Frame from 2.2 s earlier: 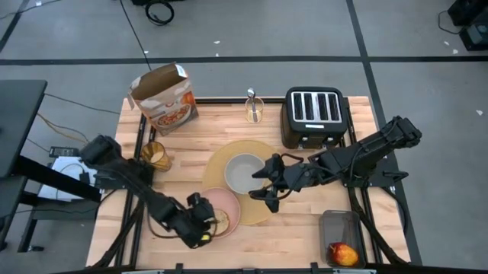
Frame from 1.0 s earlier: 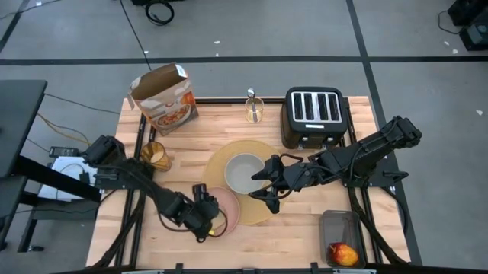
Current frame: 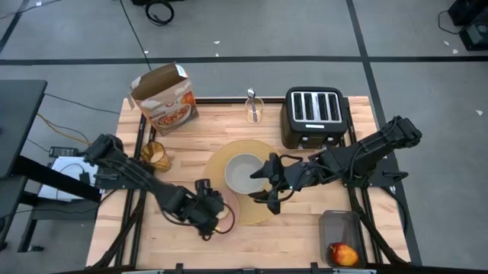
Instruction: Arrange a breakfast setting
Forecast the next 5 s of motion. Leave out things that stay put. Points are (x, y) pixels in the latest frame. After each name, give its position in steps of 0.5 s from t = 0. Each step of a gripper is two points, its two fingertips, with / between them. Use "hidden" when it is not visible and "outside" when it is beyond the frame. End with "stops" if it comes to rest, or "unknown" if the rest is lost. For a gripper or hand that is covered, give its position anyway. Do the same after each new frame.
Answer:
amber drinking glass: (156, 157) (156, 157) (156, 157) hidden (156, 157) hidden (197, 158) (205, 156) (213, 155) (220, 154) (222, 152)
robot's left gripper: (216, 199)/(217, 213) (174, 195)/(179, 209) (168, 165)/(177, 174) (156, 157)/(167, 164) (158, 161)/(162, 163) (167, 163)/(168, 164) (191, 164)/(191, 165) (208, 167)/(208, 168) (211, 163)/(210, 164) (207, 162)/(206, 162) (209, 159)/(208, 160)
robot's right gripper: (248, 195)/(250, 178) (248, 185)/(249, 165) (259, 207)/(257, 186) (284, 238)/(278, 216) (292, 238)/(284, 217) (273, 178)/(270, 158) (262, 161)/(259, 138) (249, 157)/(246, 133) (236, 168)/(231, 147) (224, 171)/(219, 149) (226, 170)/(222, 148)

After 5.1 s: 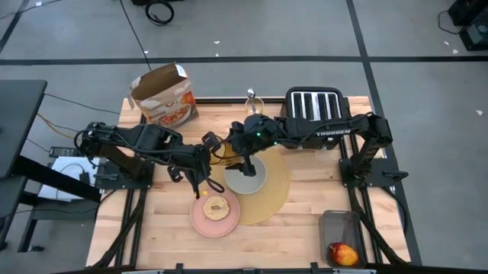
amber drinking glass: (223, 152) (223, 149) (224, 144) (248, 130) (269, 137) (279, 144) (279, 147) (270, 145) (268, 139) (273, 139) (283, 143)
robot's left gripper: (209, 159)/(209, 159) (212, 155)/(211, 157) (205, 141)/(200, 155) (186, 116)/(192, 132) (220, 130)/(226, 144) (221, 135)/(226, 148) (221, 147)/(225, 160) (220, 147)/(225, 161) (220, 149)/(224, 163) (220, 153)/(223, 167) (219, 156)/(222, 170)
robot's right gripper: (224, 170)/(220, 148) (222, 167)/(218, 147) (226, 161)/(223, 140) (244, 145)/(245, 123) (259, 153)/(264, 134) (269, 154)/(278, 140) (265, 154)/(277, 142) (258, 149)/(271, 140) (256, 140)/(269, 132) (256, 139)/(270, 131) (265, 145)/(279, 139)

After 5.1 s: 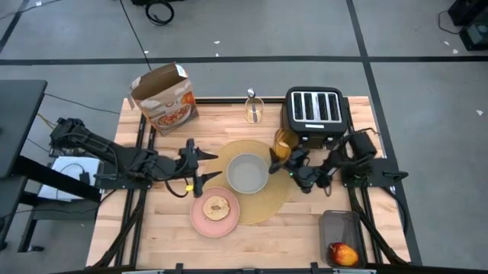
amber drinking glass: (285, 144) (275, 145) (275, 145) (274, 146) (273, 147) stops
robot's left gripper: (219, 157)/(222, 172) (219, 162)/(221, 176) (219, 163)/(221, 177) (219, 162)/(221, 177) (219, 162)/(221, 177) (219, 163)/(221, 177) (229, 166)/(232, 179) (256, 145)/(259, 159) (268, 148)/(267, 159) (267, 148)/(267, 152) (269, 147)/(268, 154)
robot's right gripper: (270, 146)/(284, 140) (263, 150)/(275, 140) (261, 149)/(272, 138) (260, 149)/(273, 137) (259, 151)/(271, 138) (259, 153)/(270, 141) (261, 157)/(270, 144) stops

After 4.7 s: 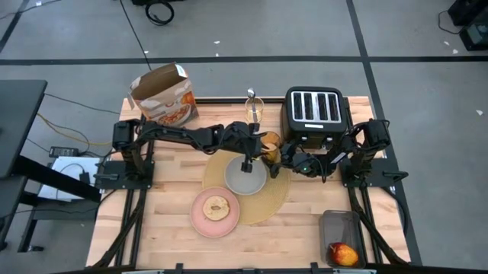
robot's left gripper: (269, 148)/(268, 152) (269, 147)/(268, 155) (273, 146)/(272, 157) (241, 179)/(240, 189) (232, 200)/(232, 208) (231, 202)/(232, 210) (228, 194)/(230, 202) (223, 170)/(224, 177) (219, 162)/(219, 169) (205, 169)/(205, 176) (206, 162)/(207, 169)
robot's right gripper: (260, 157)/(270, 144) (263, 159)/(272, 145) (271, 160)/(280, 145) (277, 165)/(285, 151) (275, 162)/(280, 152) (270, 157)/(276, 149) (277, 160)/(282, 152) (286, 148)/(291, 139) (246, 102)/(258, 96) (244, 89)/(251, 80) (247, 96)/(251, 87)

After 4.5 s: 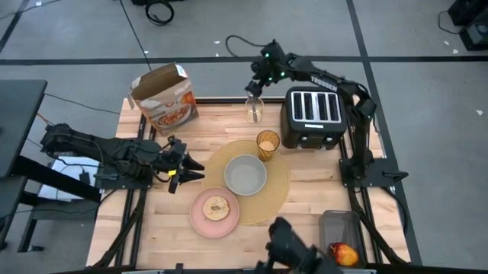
spoon with lavender handle: (253, 105) (253, 105) (252, 105) (252, 104) (253, 100) (251, 90) (272, 120) (287, 180) (285, 196) (283, 190) (280, 188)
robot's left gripper: (205, 169)/(205, 176) (206, 162)/(207, 169) (207, 156)/(208, 162) (207, 157)/(208, 163) (207, 156)/(208, 162) (203, 151)/(205, 157) (201, 140)/(204, 150) (201, 139)/(203, 148) (198, 140)/(200, 150) stops
robot's right gripper: (244, 89)/(251, 80) (247, 96)/(251, 87) (246, 100)/(249, 94) (246, 94)/(247, 93) (245, 93)/(245, 93) (242, 81)/(242, 81) (259, 90)/(259, 90) (279, 164)/(280, 164) (282, 181)/(282, 181) (280, 172)/(280, 172) (276, 172)/(277, 172)

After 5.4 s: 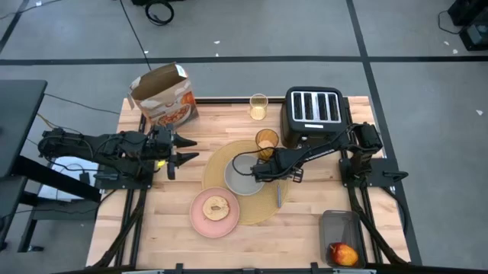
robot's left gripper: (198, 143)/(199, 153) (198, 144)/(199, 154) (198, 147)/(199, 157) (198, 152)/(198, 162) (198, 152)/(198, 162) (198, 152)/(198, 162) (198, 152)/(198, 162) (198, 152)/(198, 162) (194, 142)/(196, 152) (177, 112)/(184, 120) (173, 88)/(179, 94)
robot's right gripper: (276, 172)/(277, 172) (280, 180)/(280, 180) (279, 177)/(280, 177) (275, 175)/(280, 176) (274, 193)/(280, 191) (274, 190)/(280, 190) (271, 186)/(274, 186) (272, 180)/(275, 180) (271, 181)/(276, 181) (269, 175)/(276, 174) (276, 170)/(280, 165)

